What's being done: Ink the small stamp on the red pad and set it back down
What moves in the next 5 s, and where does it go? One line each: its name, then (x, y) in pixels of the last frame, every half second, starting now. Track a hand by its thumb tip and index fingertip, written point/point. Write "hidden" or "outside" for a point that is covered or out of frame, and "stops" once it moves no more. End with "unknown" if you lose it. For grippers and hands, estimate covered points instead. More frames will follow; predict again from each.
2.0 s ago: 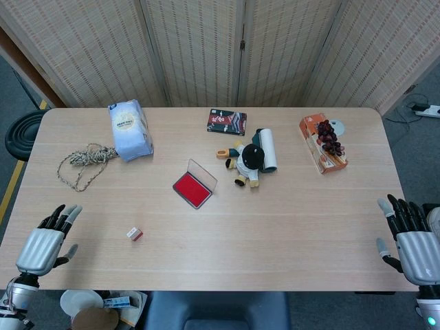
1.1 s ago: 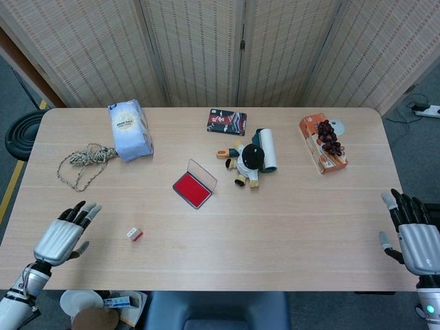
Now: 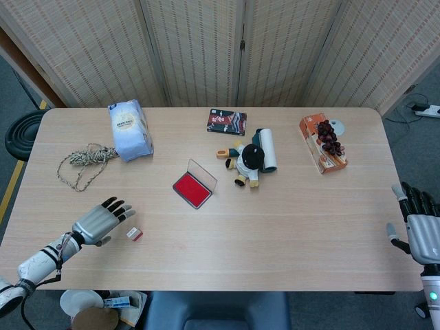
small white and red stamp: (135, 234) (135, 234) (135, 234) (135, 234) (135, 235) (135, 235) (133, 232) (132, 223) (139, 213) (142, 207) (141, 195)
left robot hand: (110, 238)/(134, 212) (118, 242)/(139, 221) (122, 242)/(140, 223) (125, 242)/(141, 224) (127, 241)/(142, 225) (128, 240)/(142, 225) (126, 238)/(139, 225) (126, 229)/(137, 217) (134, 219)/(145, 206) (137, 212)/(146, 200) (137, 201)/(142, 188)
right robot hand: (389, 225)/(394, 186) (386, 227)/(389, 188) (387, 228)/(390, 188) (388, 228)/(392, 188) (389, 228)/(394, 188) (388, 228)/(393, 189) (388, 228)/(392, 189) (387, 227)/(391, 188) (389, 225)/(394, 186) (384, 224)/(387, 186) (382, 228)/(383, 189)

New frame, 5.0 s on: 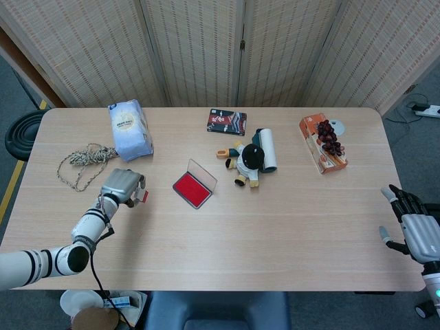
small white and red stamp: (141, 195) (146, 186) (157, 186) hidden hidden (184, 188) (185, 187) (184, 186) (181, 188) stops
left robot hand: (137, 201)/(142, 188) (144, 192)/(148, 180) (157, 193)/(159, 181) (171, 192)/(173, 180) (180, 192)/(183, 180) (184, 195)/(187, 182) (184, 195)/(188, 182) (183, 194)/(188, 181) (179, 195)/(184, 181) stops
right robot hand: (382, 228)/(383, 189) (383, 228)/(384, 188) (391, 225)/(395, 186) (404, 225)/(410, 184) (406, 225)/(413, 184) (406, 227)/(412, 186) (408, 227)/(415, 186) (406, 226)/(413, 186) (406, 226)/(412, 186) (410, 226)/(417, 185) (411, 227)/(418, 185)

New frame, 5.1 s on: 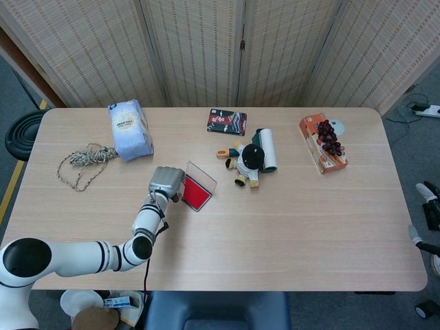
small white and red stamp: (179, 190) (149, 195) (133, 201) (130, 204) (130, 207) (130, 209) (132, 211) (135, 212) stops
left robot hand: (178, 197)/(182, 183) (147, 202)/(150, 187) (131, 208)/(133, 193) (127, 211)/(130, 196) (127, 213)/(129, 198) (127, 216)/(130, 200) (130, 217)/(132, 201) (133, 217)/(134, 198) (128, 217)/(125, 187) (91, 225)/(85, 188) (64, 233)/(57, 195)
right robot hand: (411, 227)/(418, 186) (402, 228)/(408, 188) (395, 230)/(399, 189) (391, 231)/(393, 191) (389, 231)/(391, 192) (387, 231)/(389, 192) (388, 232)/(390, 192) (389, 232)/(391, 192) (390, 232)/(393, 192) (391, 230)/(394, 191) (391, 227)/(395, 189)

